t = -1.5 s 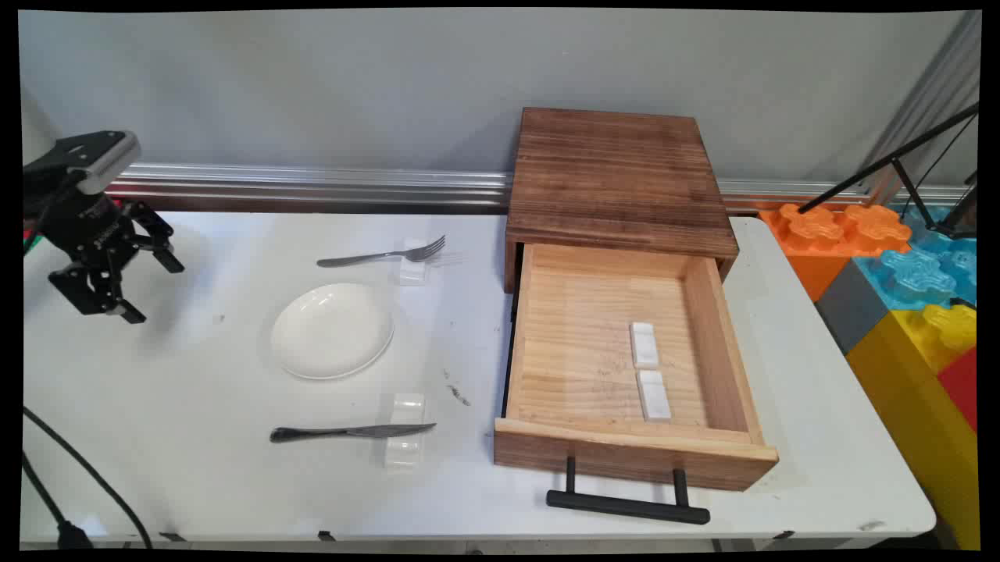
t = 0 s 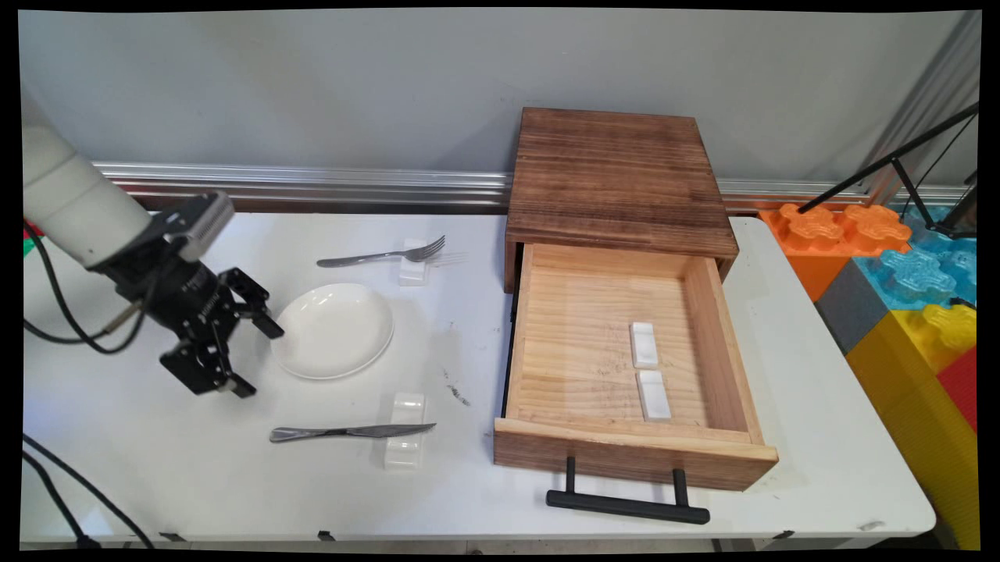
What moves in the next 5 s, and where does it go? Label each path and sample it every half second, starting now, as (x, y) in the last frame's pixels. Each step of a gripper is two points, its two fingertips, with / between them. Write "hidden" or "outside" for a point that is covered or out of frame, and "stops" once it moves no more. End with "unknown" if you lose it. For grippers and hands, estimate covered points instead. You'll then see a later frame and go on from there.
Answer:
silver table knife: (353, 432) (353, 432) (353, 432) (353, 432) (353, 432) (353, 432) (351, 432) (349, 431) (346, 421) (339, 395) (333, 370)
black robot gripper: (250, 393)/(280, 333) (273, 415)/(298, 352) (296, 436)/(317, 371) (318, 456)/(335, 389) (325, 459)/(342, 393) (331, 460)/(346, 399) (332, 452)/(343, 409) (332, 444)/(340, 420) (330, 429)/(335, 416) (324, 403)/(328, 391) (317, 378)/(322, 365)

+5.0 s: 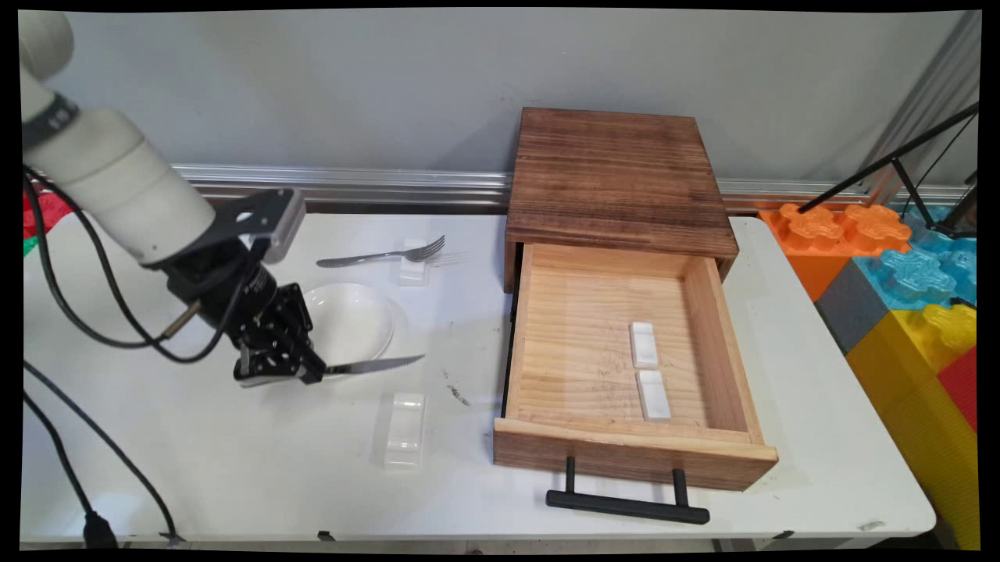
silver table knife: (333, 370) (372, 336) (431, 314) (498, 313) (559, 318) (606, 325) (628, 336) (631, 353) (628, 367) (621, 379) (618, 386)
black robot gripper: (317, 378)/(322, 365) (356, 347)/(360, 333) (411, 325)/(414, 311) (476, 325)/(476, 311) (539, 329)/(537, 315) (584, 336)/(583, 322) (608, 348)/(606, 334) (611, 365)/(610, 351) (609, 378)/(607, 364) (602, 388)/(601, 375) (600, 394)/(599, 382)

